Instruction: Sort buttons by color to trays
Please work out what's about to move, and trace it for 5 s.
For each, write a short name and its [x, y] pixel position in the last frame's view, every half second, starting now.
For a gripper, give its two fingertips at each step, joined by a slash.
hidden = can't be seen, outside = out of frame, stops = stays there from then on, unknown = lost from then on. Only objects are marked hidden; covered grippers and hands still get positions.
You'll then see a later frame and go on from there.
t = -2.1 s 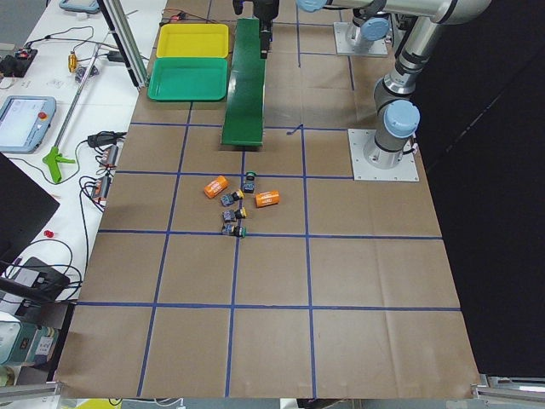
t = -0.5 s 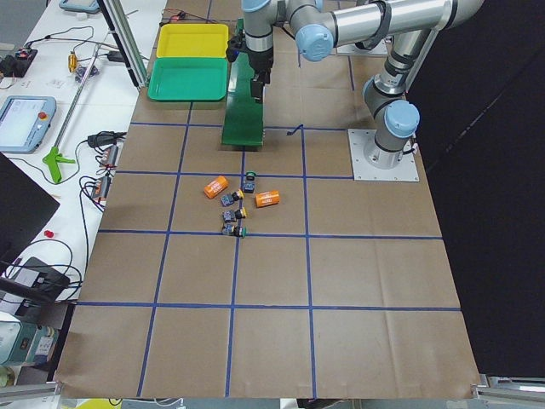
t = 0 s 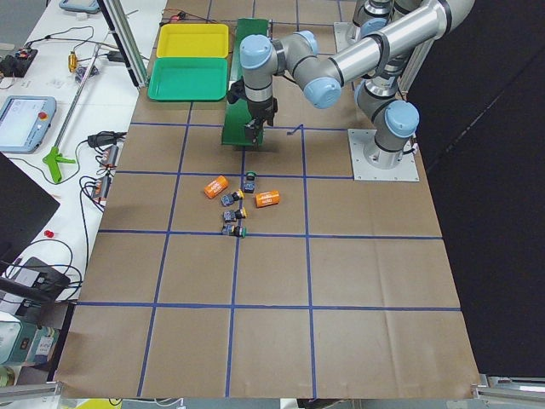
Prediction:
orange cylinder: [267, 199] [267, 199] [267, 199] [267, 199] [267, 199] [267, 200] [261, 184] [256, 165] [252, 146] [248, 127] [247, 117]
robot's left gripper: [256, 141]/[270, 124] [259, 179]/[268, 159] [262, 198]/[266, 177] [263, 214]/[265, 193] [262, 214]/[265, 195] [262, 208]/[263, 197] [253, 186]/[257, 175] [243, 145]/[253, 139] [245, 120]/[256, 118] [242, 120]/[254, 120] [240, 123]/[254, 122]

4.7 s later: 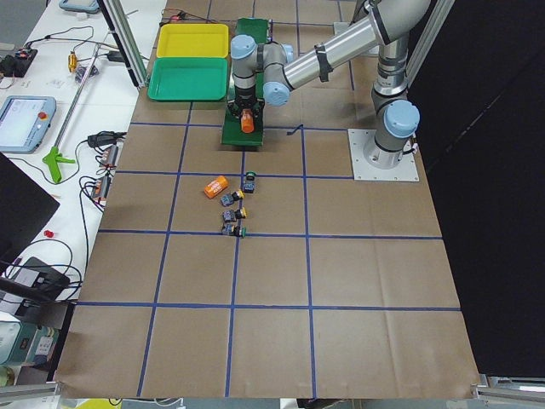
orange cylinder: [247, 121] [248, 115] hidden hidden hidden hidden [251, 75] [251, 66] [252, 59] [253, 53] [253, 46]
green push button: [250, 182] [250, 182] [250, 182] [250, 182] [250, 182] [250, 182] [250, 182] [250, 182] [249, 182] [249, 161] [248, 145]
robot's left gripper: [241, 122]/[253, 122] [237, 121]/[257, 120] [235, 119]/[257, 115] [235, 137]/[259, 132] [238, 159]/[262, 157] [239, 177]/[262, 178] [240, 185]/[262, 188] [240, 187]/[260, 190] [244, 188]/[254, 189] [246, 171]/[256, 172] [239, 135]/[250, 135]

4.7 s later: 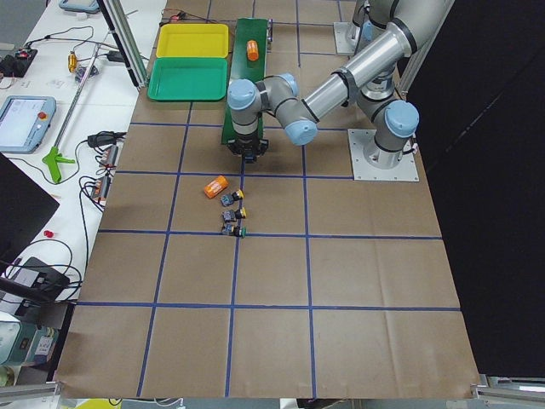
orange cylinder: [253, 50] [253, 44] [254, 38] [254, 32] [255, 25] [256, 20] [257, 15] [256, 13] stops
green push button: [249, 154] [247, 141] [246, 127] [246, 116] [246, 107] [247, 98] [248, 90] [248, 82] [249, 73] [250, 67] [250, 63]
robot's left gripper: [245, 160]/[255, 161] [239, 127]/[249, 127] [241, 126]/[250, 126] [234, 127]/[251, 125] [226, 133]/[248, 132] [225, 156]/[248, 160] [223, 181]/[245, 188] [217, 198]/[237, 208] [219, 209]/[239, 218] [224, 211]/[243, 219] [228, 213]/[240, 218]
robot's right gripper: outside outside outside outside outside outside outside outside [263, 5]/[244, 1] [261, 17]/[243, 13] [261, 30]/[243, 27]

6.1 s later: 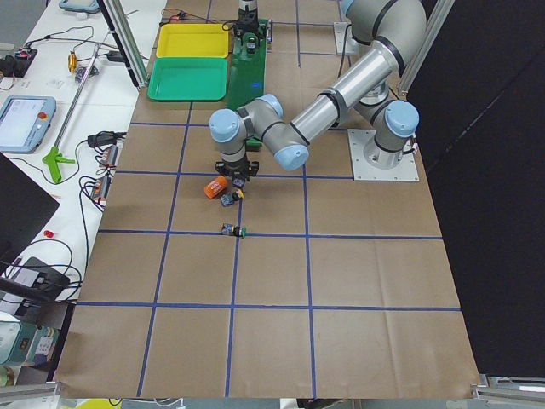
green push button: [251, 46] [248, 32] [245, 19] [225, 18] [210, 32] [201, 57] [200, 64] [201, 67] stops
yellow push button: [238, 180] [239, 150] [240, 121] [244, 120] [246, 116] [247, 107] [247, 99] [248, 91] [249, 83] [249, 77] [250, 70]
robot's left gripper: [236, 182]/[248, 182] [230, 145]/[242, 143] [234, 124]/[245, 120] [240, 126]/[251, 122] [236, 126]/[253, 121] [228, 133]/[250, 126] [227, 155]/[251, 151] [226, 175]/[251, 171] [222, 203]/[244, 191] [221, 228]/[237, 210] [222, 236]/[235, 219]
robot's right gripper: [258, 48]/[242, 46] [253, 45]/[244, 44] [250, 29]/[242, 28] [229, 22]/[221, 20] [205, 44]/[197, 43] [203, 66]/[194, 65] [208, 58]/[190, 56] [226, 27]/[206, 26] [250, 14]/[230, 13] [254, 19]/[235, 17] [250, 45]/[231, 43]

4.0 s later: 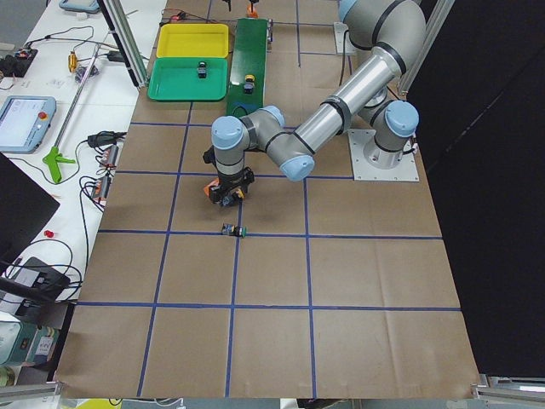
yellow push button: [249, 84] [249, 77] [250, 70] [251, 63] [251, 56] [250, 48] [240, 36] [230, 25] [220, 24] [211, 39] [209, 46]
green push button: [234, 231] [234, 231] [234, 231] [233, 217] [231, 194] [231, 171] [236, 152] [241, 133] [245, 118] [245, 109] hidden
robot's left gripper: [222, 202]/[245, 190] [221, 227]/[237, 209] [222, 236]/[235, 219] [225, 233]/[230, 226] [224, 212]/[230, 206] [224, 164]/[232, 161] [228, 128]/[237, 127] [239, 119]/[247, 119] [235, 119]/[252, 119] [226, 139]/[249, 137] [217, 158]/[239, 163]
robot's right gripper: [250, 14]/[230, 13] [255, 18]/[235, 17] [250, 44]/[231, 42] [253, 55]/[234, 53] [258, 58]/[240, 56] [255, 48]/[242, 47] [251, 43]/[245, 42] [245, 22]/[239, 21] [219, 22]/[213, 21] [210, 41]/[204, 40] [213, 38]/[198, 36]

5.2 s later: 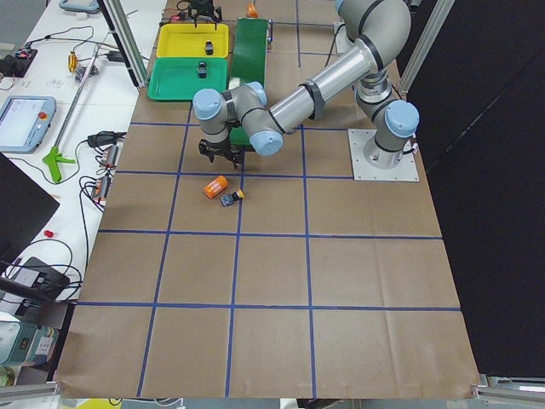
green push button: hidden hidden hidden [249, 73] [250, 67] [250, 61] hidden hidden hidden [210, 28] [200, 43]
orange cylinder: [215, 187] [215, 188] [215, 190] [215, 190] [215, 185] [218, 173] [236, 126] [239, 118] [242, 110] [244, 102] [245, 94]
robot's left gripper: [213, 163]/[234, 168] [203, 174]/[223, 182] [205, 182]/[224, 189] [208, 187]/[226, 193] [210, 188]/[223, 192] [215, 161]/[227, 163] [234, 127]/[246, 126] [242, 118]/[254, 117] [232, 122]/[253, 121] [225, 142]/[247, 144] [215, 164]/[237, 169]
robot's right gripper: [216, 29]/[198, 26] [238, 12]/[219, 10] [252, 20]/[233, 18] [255, 39]/[235, 37] [257, 55]/[237, 53] [258, 61]/[239, 60] [255, 53]/[240, 52] [251, 45]/[244, 44] [235, 27]/[228, 25] [202, 33]/[195, 31] [189, 51]/[182, 50]

